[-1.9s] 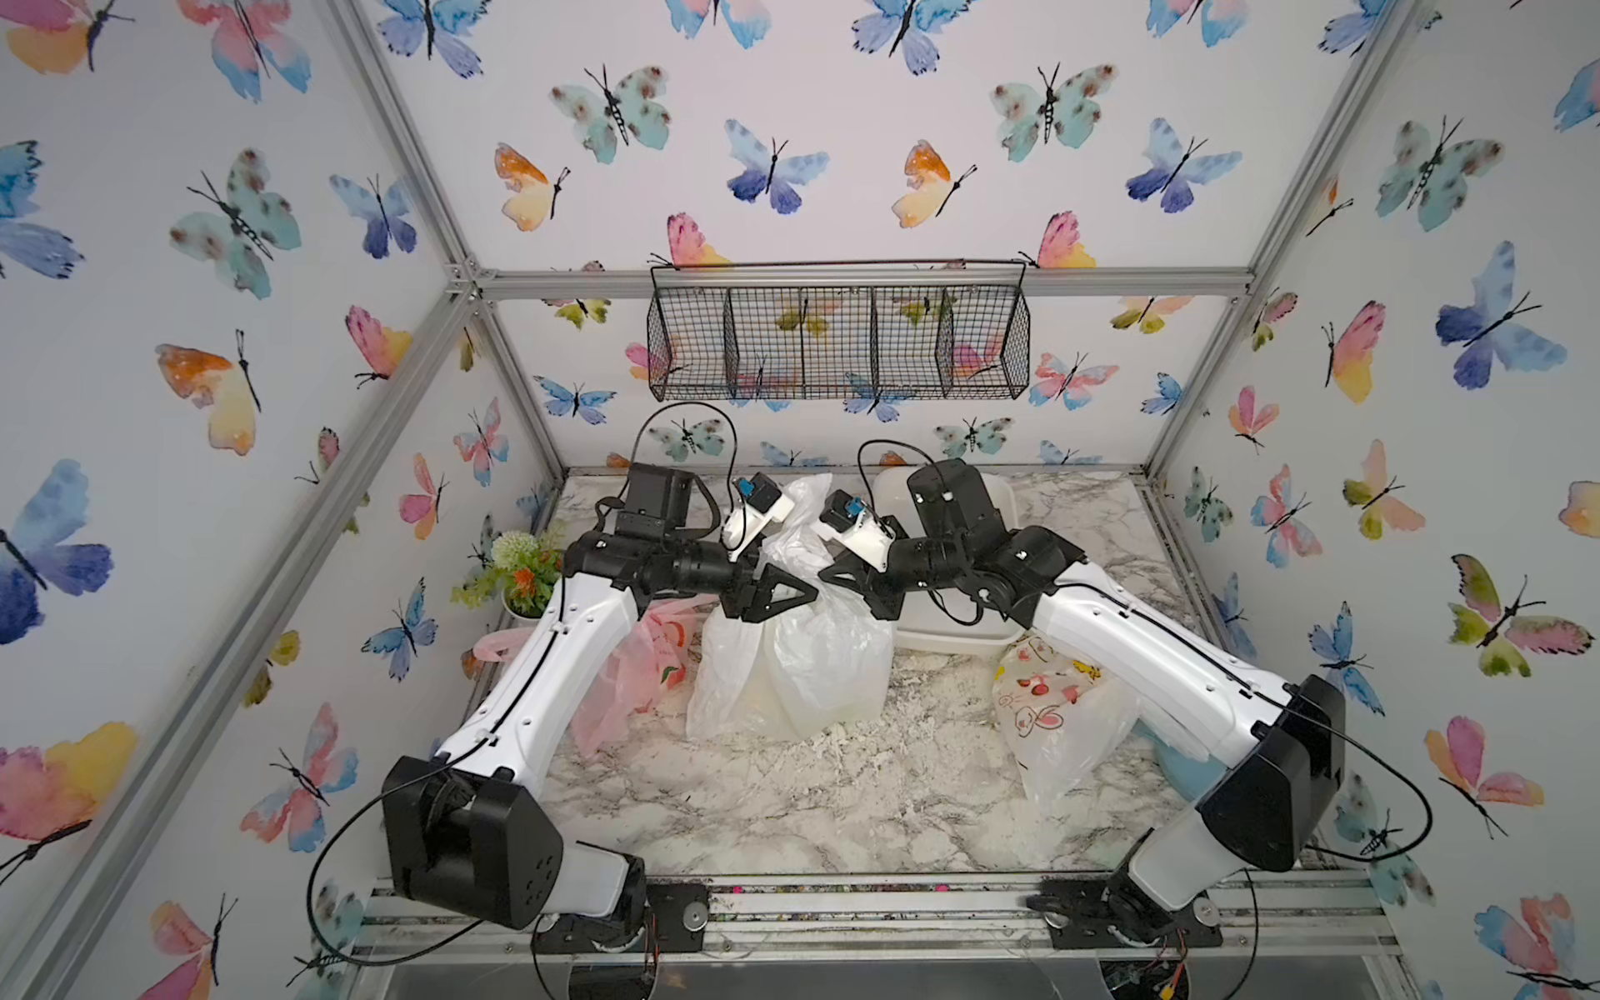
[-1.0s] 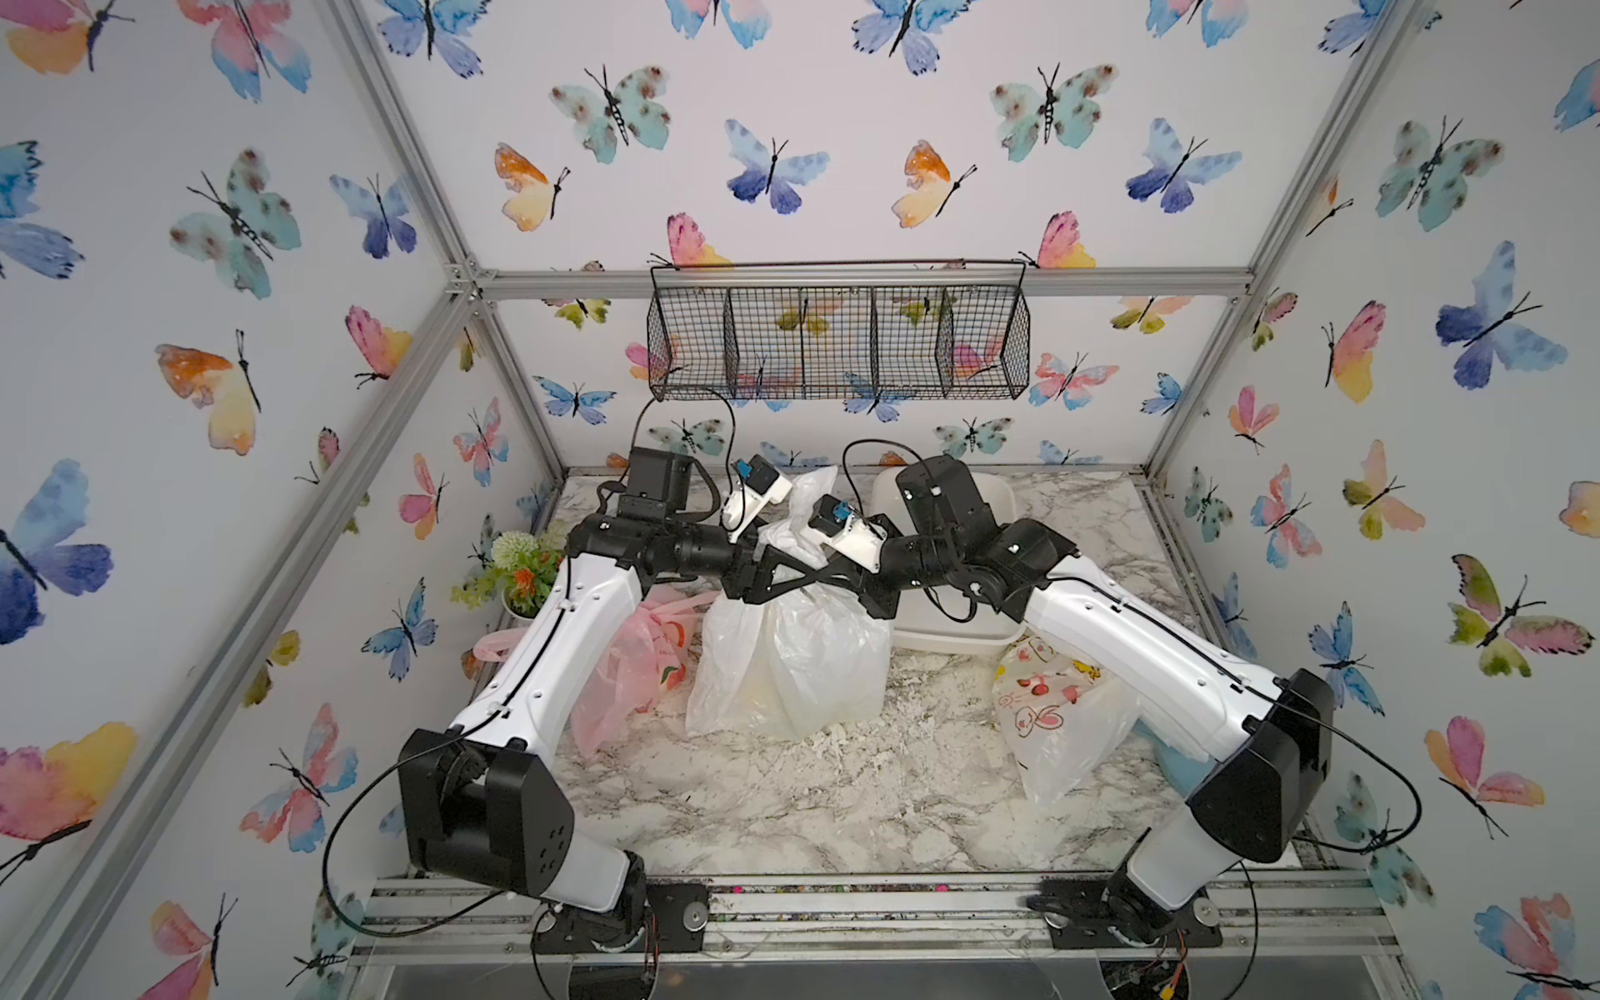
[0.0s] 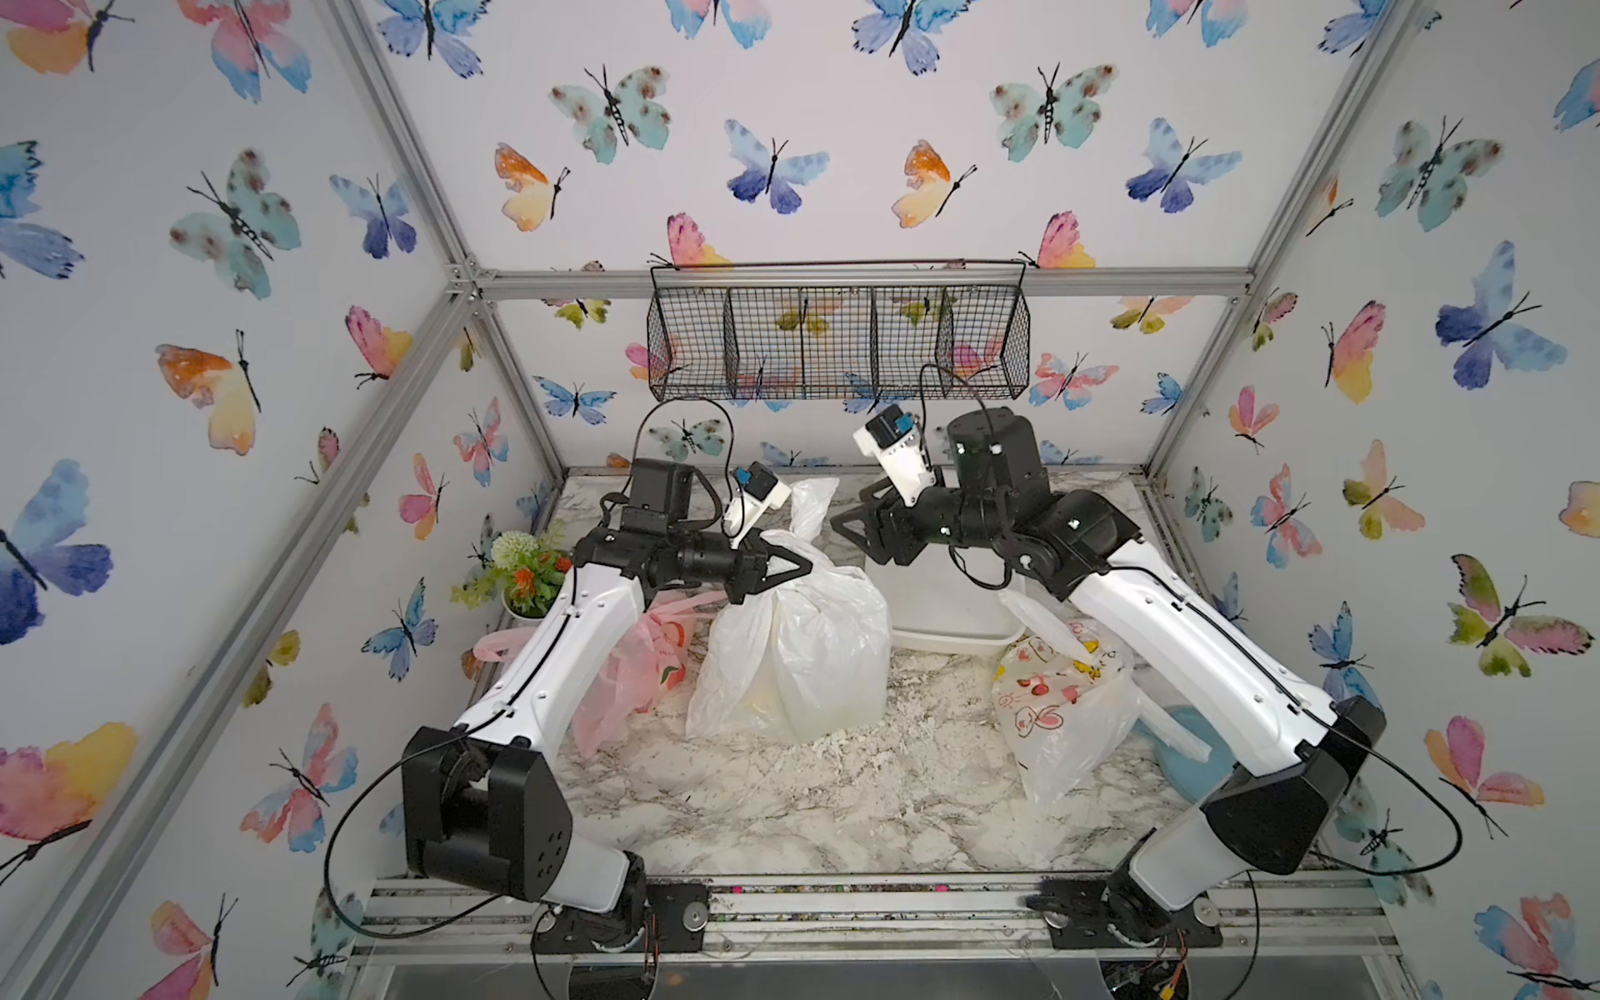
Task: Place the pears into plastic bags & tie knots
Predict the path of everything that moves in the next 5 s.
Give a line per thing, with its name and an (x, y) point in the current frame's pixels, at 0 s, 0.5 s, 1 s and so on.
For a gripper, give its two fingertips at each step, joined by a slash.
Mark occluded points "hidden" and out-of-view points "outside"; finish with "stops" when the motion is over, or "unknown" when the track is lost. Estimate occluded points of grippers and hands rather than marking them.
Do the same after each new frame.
robot's left gripper: (810, 564)/(811, 566) (810, 562)/(811, 564) (804, 550)/(805, 552) (800, 552)/(801, 553) (794, 565)/(797, 568) (784, 576)/(794, 589) (782, 575)/(794, 594) (792, 575)/(803, 589) stops
robot's right gripper: (830, 525)/(858, 499) (795, 496)/(822, 481) (825, 514)/(826, 513) (797, 587)/(798, 586) (791, 616)/(792, 615) (804, 611)/(805, 610) (805, 610)/(806, 609) (804, 612)/(804, 611) (804, 615)/(816, 596) (807, 570)/(836, 527) (802, 603)/(822, 568)

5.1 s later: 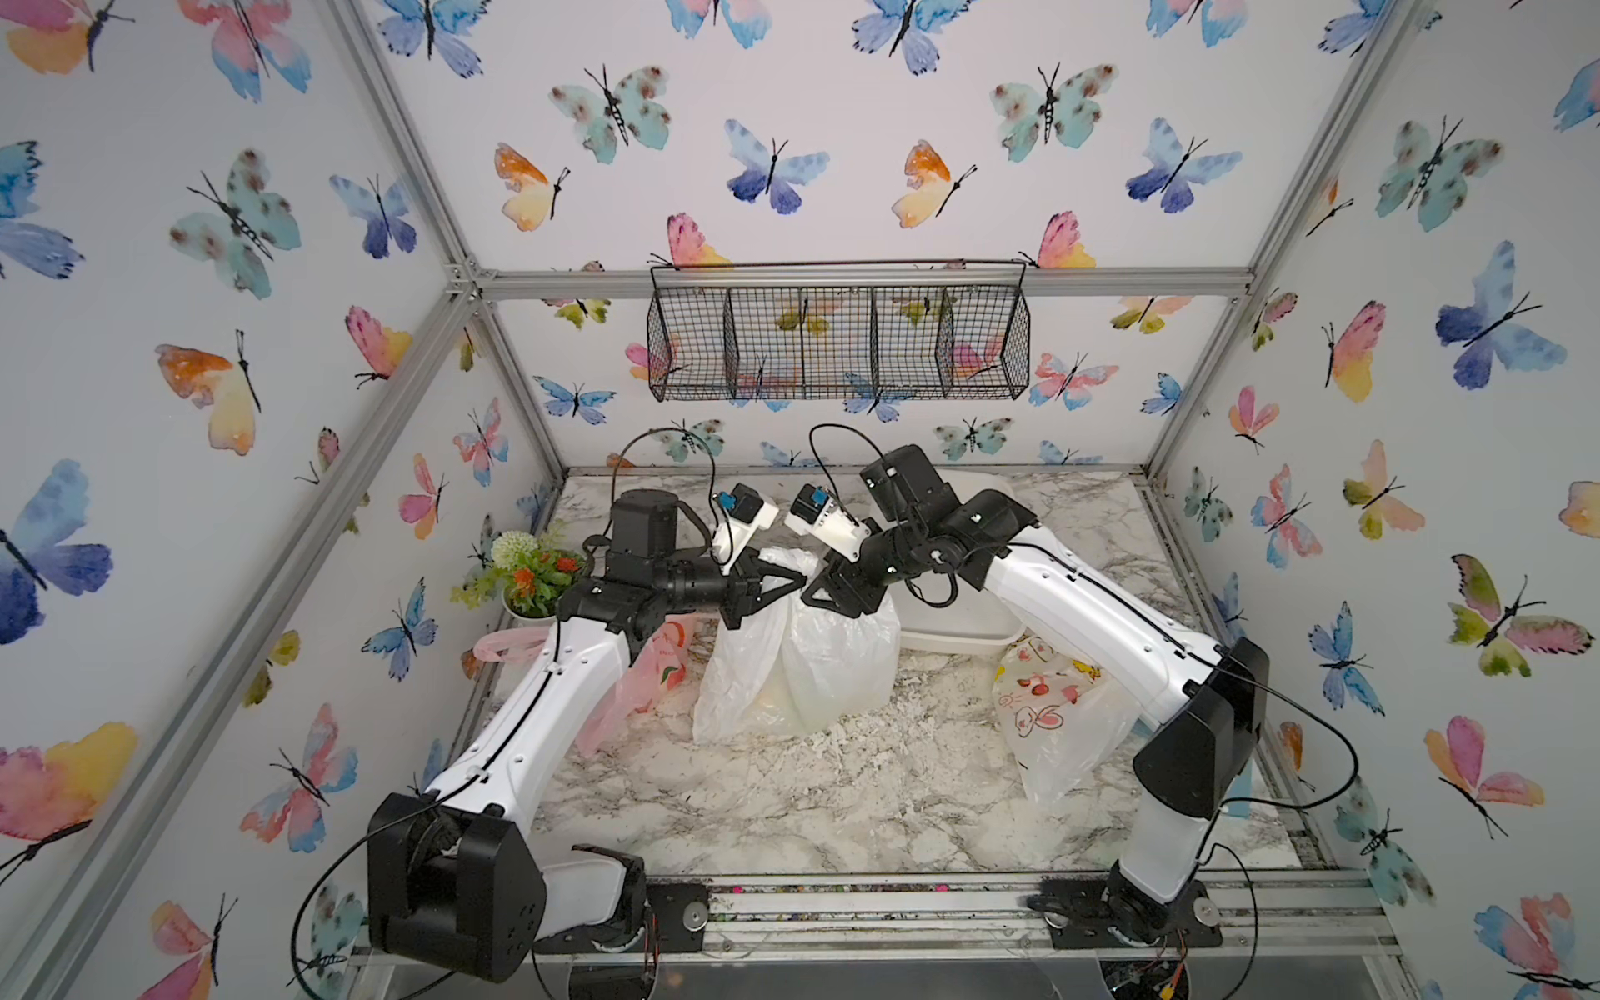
white plastic bag with yellow print: (803, 647) (805, 654) (807, 661) (812, 661) (810, 656) (812, 656) (823, 669) (826, 674) stops
robot's left gripper: (803, 576)/(804, 578) (797, 582)/(810, 602) (793, 596)/(808, 614) (838, 614)/(844, 625) (751, 565)/(777, 587) (793, 609)/(812, 625) (845, 654)/(846, 656) (837, 650)/(852, 671) (760, 581)/(788, 601) (819, 623)/(820, 625) (836, 634)/(837, 635)
robot's right gripper: (805, 600)/(821, 572) (808, 599)/(813, 592) (814, 595)/(817, 591) (808, 564)/(813, 559) (814, 574)/(817, 571) (810, 570)/(812, 566) (804, 562)/(810, 553) (804, 561)/(807, 557) (799, 576)/(802, 569) stops

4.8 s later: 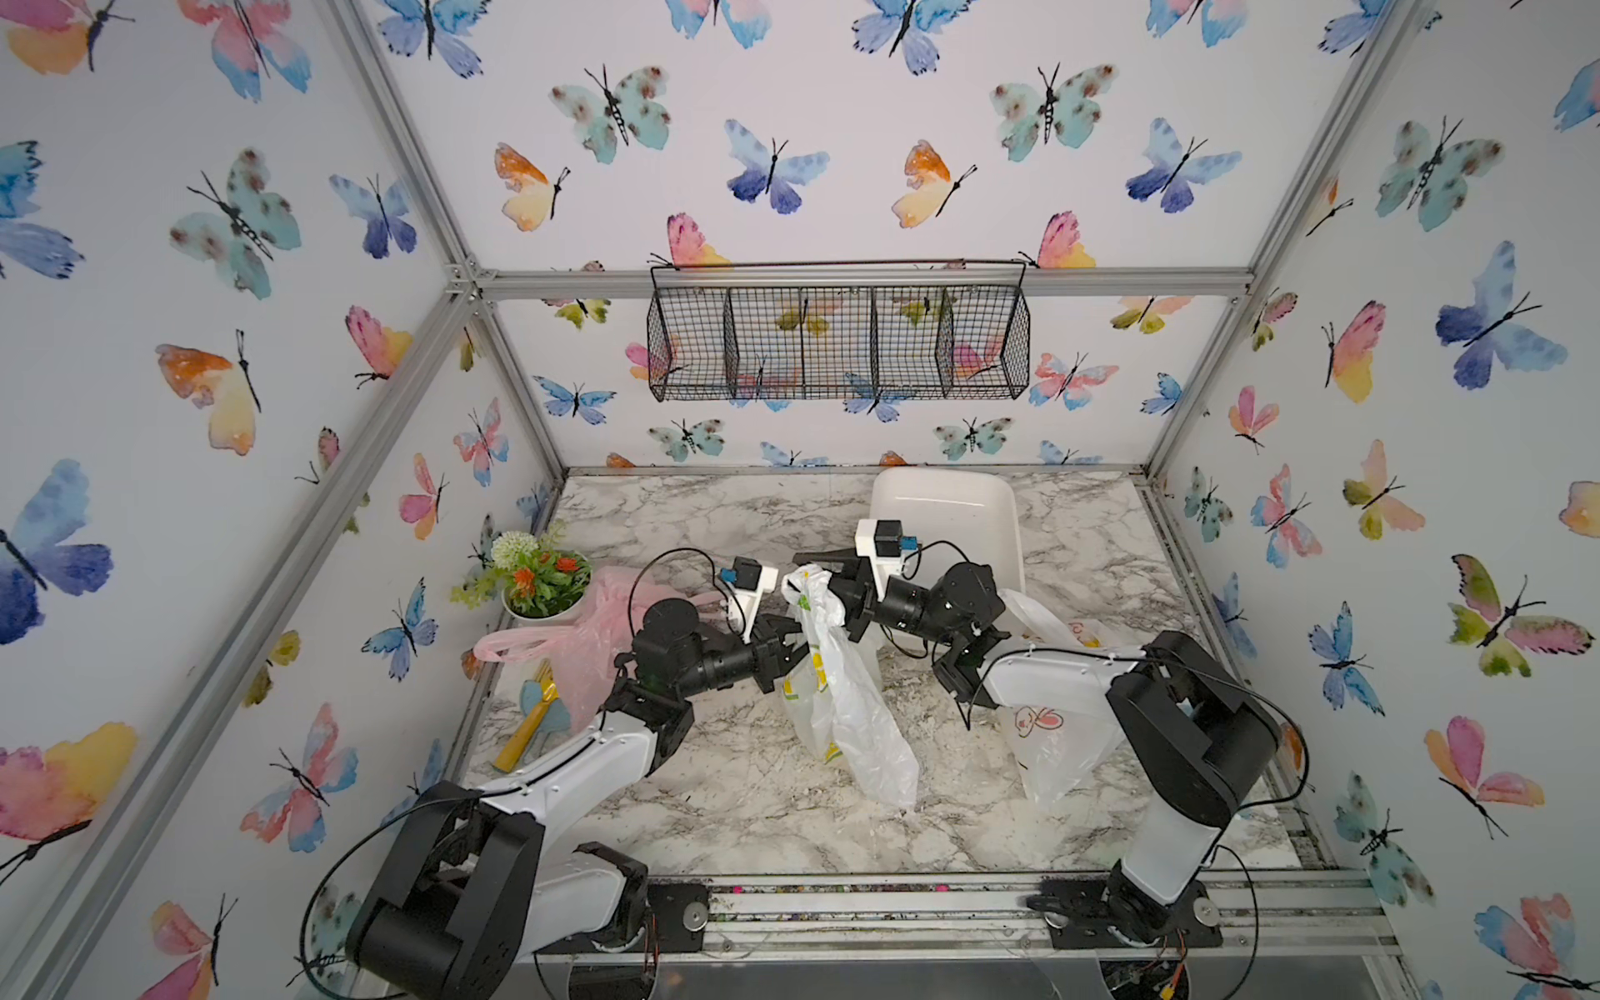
robot's left gripper: (828, 631)/(829, 632) (806, 621)/(821, 633) (761, 573)/(779, 588) (800, 579)/(806, 588) (827, 607)/(832, 615) (804, 597)/(815, 616) (806, 584)/(816, 597) (808, 584)/(819, 597) (815, 589)/(817, 591) stops
robot's right gripper: (787, 579)/(793, 560) (793, 569)/(794, 565) (806, 574)/(807, 568) (802, 588)/(803, 585) (807, 581)/(807, 578) (811, 576)/(811, 574) (810, 580)/(810, 577) (810, 580)/(810, 579) (812, 580)/(812, 577) (853, 576)/(860, 565) (872, 597)/(885, 588)

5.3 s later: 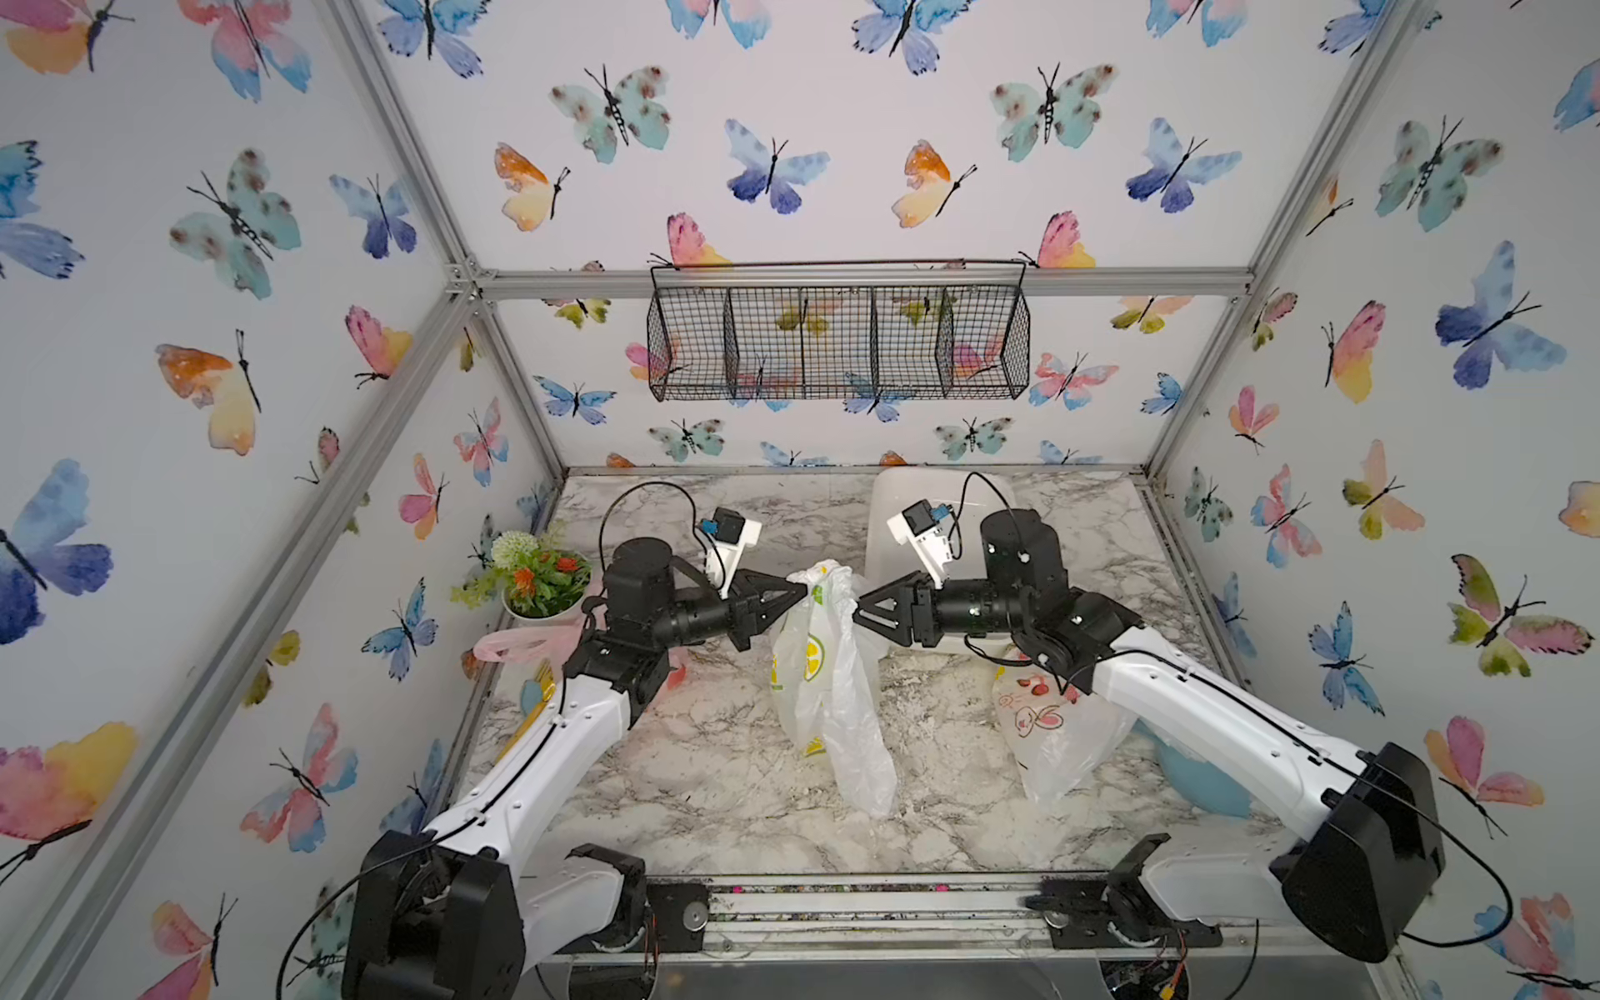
white plastic bag with yellow print: (830, 677) (830, 675) (844, 682) (861, 684) (861, 682) (855, 682) (851, 688) (848, 692) (820, 652) (800, 623) (800, 623)
robot's left gripper: (804, 587)/(805, 589) (804, 587)/(805, 589) (755, 594)/(756, 595) (736, 629)/(738, 629) (818, 608)/(851, 622) (839, 588)/(841, 588) (757, 641)/(758, 641) (756, 640)/(758, 640) (698, 551)/(704, 551) (658, 562)/(700, 564) (628, 578)/(676, 577)
robot's right gripper: (848, 612)/(860, 603) (832, 605)/(838, 603) (905, 632)/(907, 632) (971, 671)/(972, 671) (928, 645)/(929, 645) (929, 643)/(930, 643) (952, 661)/(954, 661) (949, 668)/(950, 668) (882, 609)/(886, 609) (882, 608)/(906, 598) (974, 573)/(1030, 565)

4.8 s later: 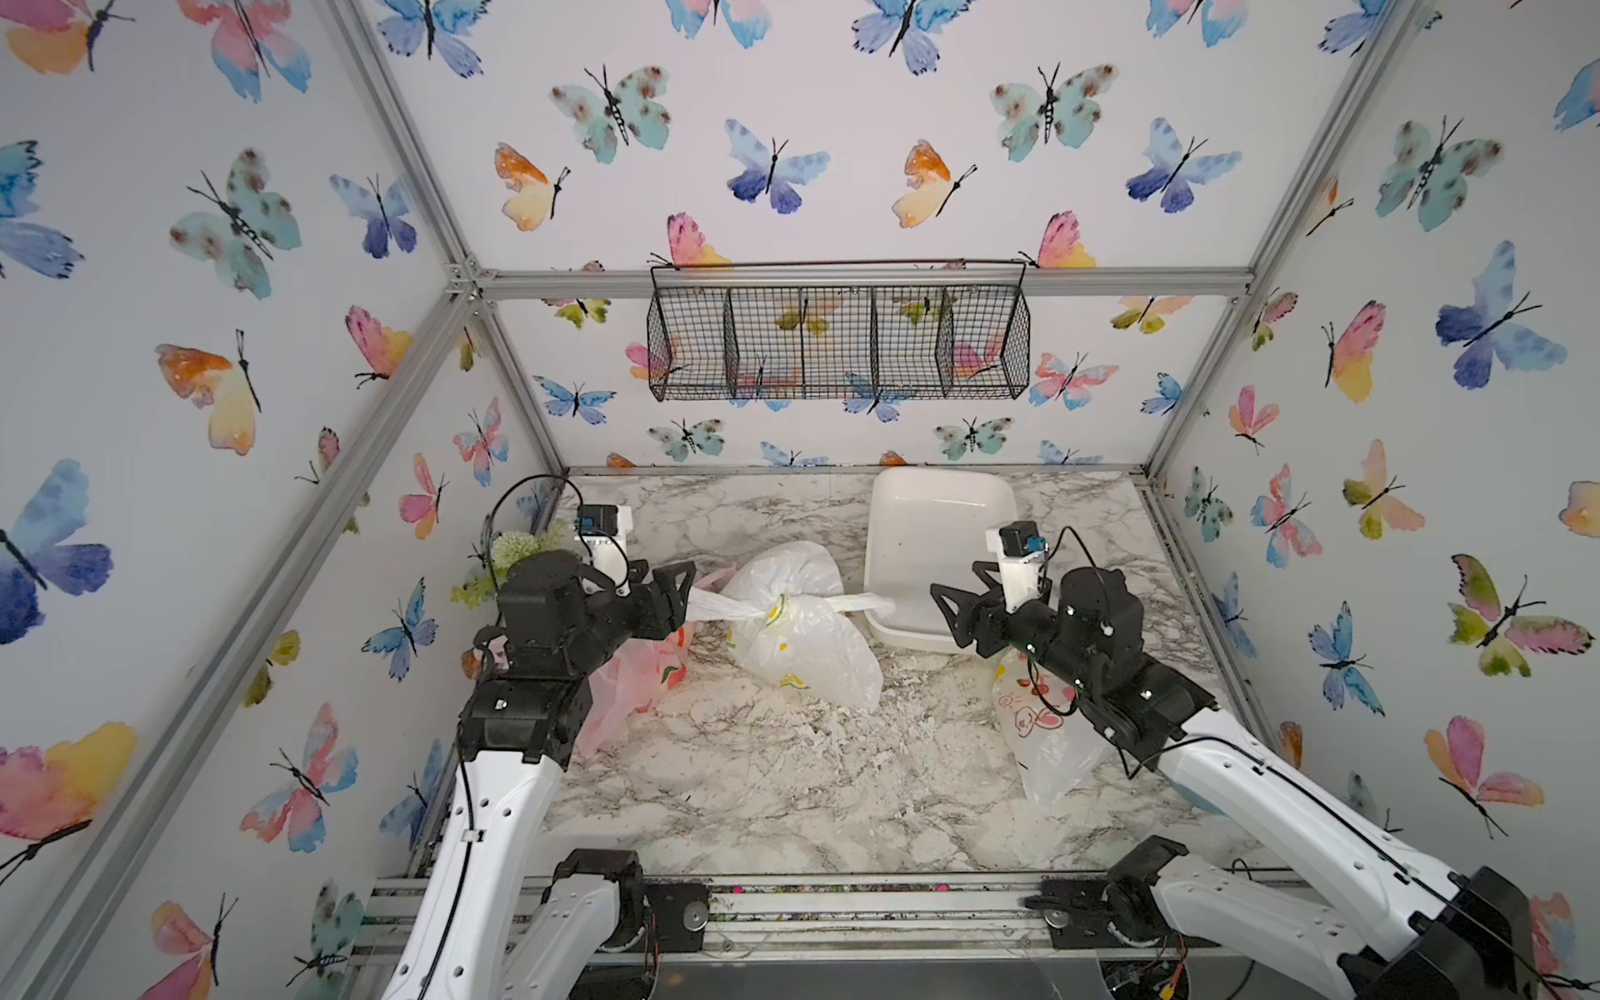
robot's left gripper: (650, 564)/(693, 567) (593, 584)/(641, 571) (554, 635)/(603, 614) (573, 640)/(623, 620) (584, 629)/(648, 610) stops
robot's right gripper: (933, 586)/(975, 566) (1018, 560)/(1080, 565) (1082, 582)/(1144, 599) (1055, 599)/(1111, 606) stops

